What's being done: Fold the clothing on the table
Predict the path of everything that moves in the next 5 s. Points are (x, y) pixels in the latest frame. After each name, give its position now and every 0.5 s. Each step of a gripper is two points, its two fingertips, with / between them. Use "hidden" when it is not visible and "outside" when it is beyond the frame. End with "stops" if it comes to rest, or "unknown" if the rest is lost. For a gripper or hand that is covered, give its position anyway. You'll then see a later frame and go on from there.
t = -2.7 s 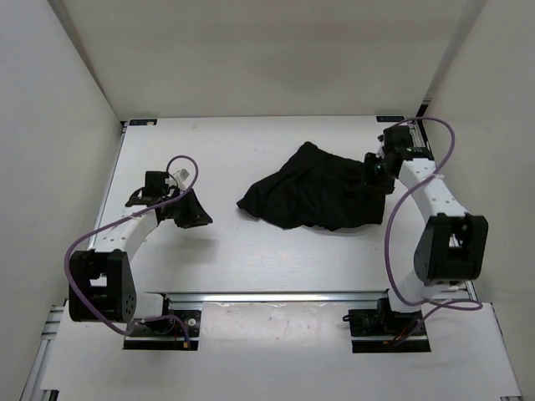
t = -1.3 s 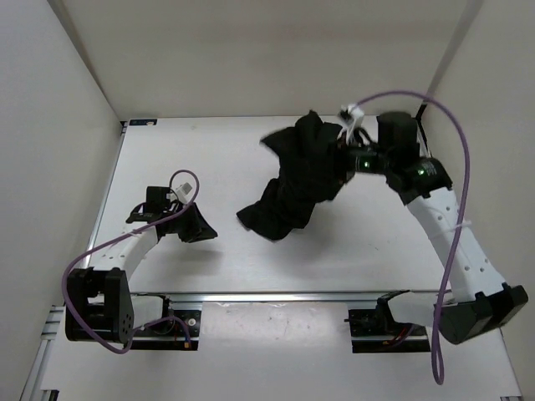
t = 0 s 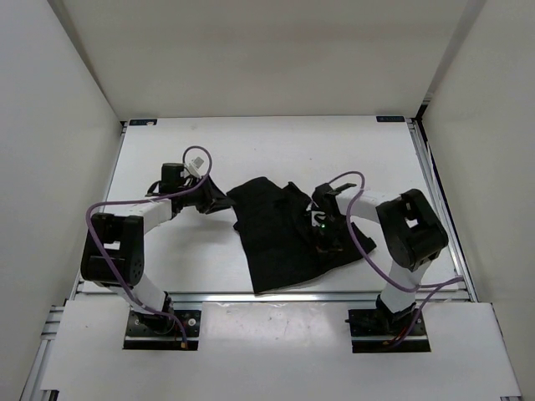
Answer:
black pleated skirt: (289, 235) (294, 225) (295, 225) (295, 225) (299, 230) (298, 231) (300, 231) (302, 229) (296, 213) (276, 165) (282, 176)
robot's left gripper: (230, 205)/(233, 202) (218, 202)/(223, 198) (213, 190)/(222, 185) (222, 200)/(230, 197) (224, 221)/(230, 216) (222, 204)/(229, 199) (227, 218)/(236, 214) (235, 225)/(235, 225) (236, 219)/(236, 219) (227, 146)/(227, 146) (214, 189)/(214, 189)
robot's right gripper: (317, 268)/(317, 268) (329, 191)/(329, 191) (307, 212)/(314, 211) (322, 225)/(330, 227) (324, 238)/(333, 241) (328, 277)/(340, 281) (319, 266)/(332, 277) (316, 277)/(325, 288) (318, 254)/(318, 254) (342, 180)/(342, 180) (332, 218)/(332, 218)

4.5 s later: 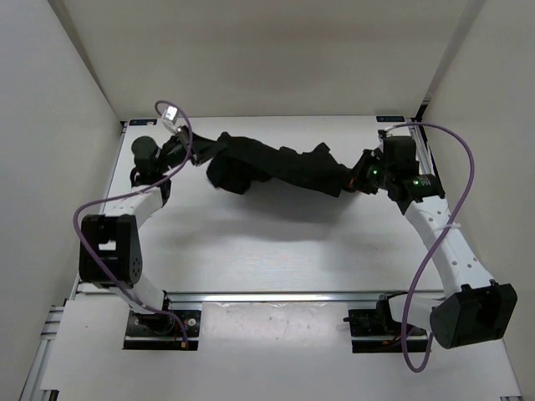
black pleated skirt: (276, 165) (282, 176) (289, 188) (294, 198) (292, 202) (290, 205) (294, 207) (300, 215) (303, 223) (302, 225) (297, 224)
robot's left gripper: (227, 146)/(227, 146) (214, 189)/(214, 189) (217, 162)/(217, 162) (242, 167)/(242, 167) (239, 118)/(239, 118) (225, 151)/(225, 151) (231, 237)/(231, 237) (238, 198)/(238, 198) (246, 221)/(246, 221) (242, 237)/(242, 237) (240, 254)/(240, 254)
robot's right gripper: (342, 180)/(342, 180) (332, 218)/(332, 218) (345, 177)/(345, 177) (346, 168)/(346, 168) (351, 131)/(351, 131) (344, 164)/(344, 164) (340, 240)/(340, 240) (345, 242)/(345, 242) (337, 254)/(346, 260) (343, 273)/(343, 273) (344, 245)/(344, 245)

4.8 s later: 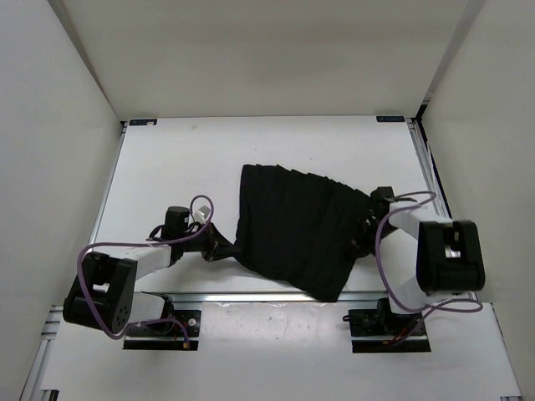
black pleated skirt: (300, 229) (290, 215) (286, 210) (287, 205) (290, 194) (297, 205) (305, 210) (306, 202) (306, 196) stops
robot's left gripper: (241, 252)/(241, 252) (237, 250)/(237, 250) (236, 243)/(236, 243) (236, 244)/(236, 244) (233, 225)/(233, 225) (235, 249)/(235, 249) (241, 190)/(241, 190) (264, 179)/(264, 179) (264, 165)/(267, 157) (241, 141)/(241, 141) (261, 181)/(261, 181)
robot's right gripper: (347, 259)/(347, 259) (343, 207)/(343, 207) (345, 234)/(352, 237) (335, 261)/(340, 264) (348, 221)/(348, 221) (342, 256)/(342, 256) (355, 230)/(355, 230) (363, 224)/(363, 224) (374, 196)/(379, 201) (349, 186)/(353, 189) (342, 196)/(344, 198)

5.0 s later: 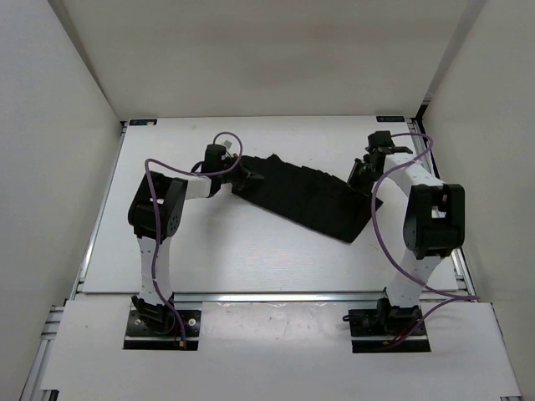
black pleated skirt: (307, 196) (292, 204) (287, 205) (286, 205) (285, 205) (286, 210) (296, 210) (286, 203) (278, 205) (278, 211) (279, 215)
robot's left gripper: (262, 178)/(262, 178) (244, 209)/(244, 209) (236, 178)/(236, 178) (209, 208)/(209, 208) (210, 211)/(210, 211) (223, 215)/(223, 215) (244, 228)/(244, 228) (252, 234)/(252, 234) (249, 225)/(249, 225) (277, 190)/(277, 190) (283, 212)/(283, 212)
robot's right gripper: (342, 196)/(344, 197) (338, 192)/(340, 193) (341, 179)/(360, 186) (350, 209)/(369, 222) (340, 197)/(356, 206) (331, 219)/(331, 219) (355, 214)/(355, 214) (317, 186)/(317, 186) (287, 179)/(287, 179) (320, 218)/(320, 218) (329, 215)/(329, 215)

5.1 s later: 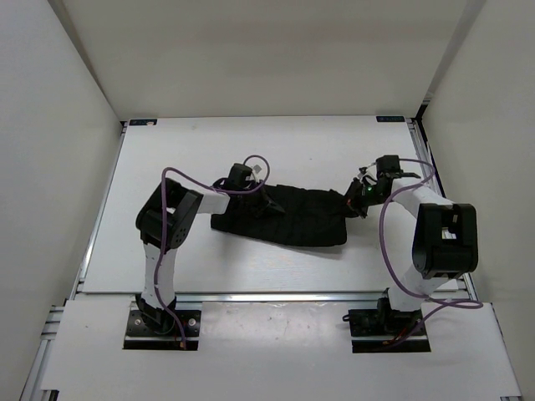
black pleated skirt: (280, 215) (286, 216) (276, 213) (273, 209) (278, 207) (277, 209) (275, 210) (268, 207) (266, 211) stops
robot's left gripper: (284, 212)/(284, 212) (297, 216)/(297, 216) (296, 215)/(296, 215) (252, 189)/(252, 189) (218, 224)/(218, 224) (245, 223)/(245, 223) (246, 226)/(246, 226) (222, 222)/(222, 222) (217, 223)/(217, 223) (220, 219)/(220, 219) (254, 159)/(260, 155)
robot's right gripper: (330, 214)/(330, 214) (331, 194)/(331, 194) (291, 186)/(291, 186) (314, 181)/(314, 181) (317, 182)/(317, 182) (296, 182)/(296, 182) (266, 195)/(266, 195) (258, 186)/(261, 191) (244, 173)/(245, 174) (284, 168)/(292, 170) (306, 215)/(314, 216)

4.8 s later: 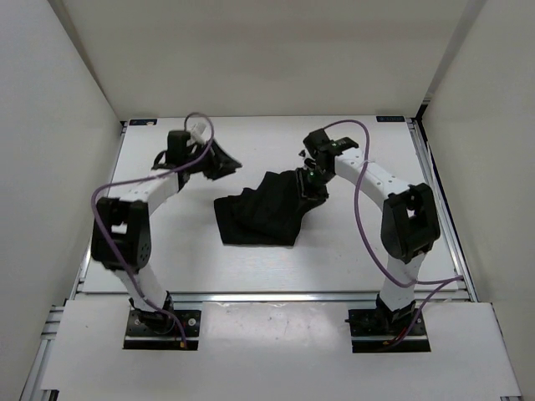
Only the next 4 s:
black pleated skirt: (266, 212) (266, 212) (266, 212) (263, 210) (258, 213) (255, 217) stops
robot's left gripper: (236, 171)/(241, 166) (263, 176)/(270, 173) (270, 186)/(270, 186) (252, 177)/(252, 177) (226, 198)/(226, 198) (210, 218)/(210, 218) (194, 198)/(201, 195) (238, 215)/(238, 215) (230, 256)/(230, 256)
robot's right gripper: (297, 209)/(305, 210) (315, 213)/(323, 214) (328, 216)/(333, 218) (317, 216)/(321, 216) (304, 210)/(307, 210) (293, 200)/(298, 201) (291, 191)/(297, 192) (294, 196)/(298, 197) (303, 202)/(308, 203)

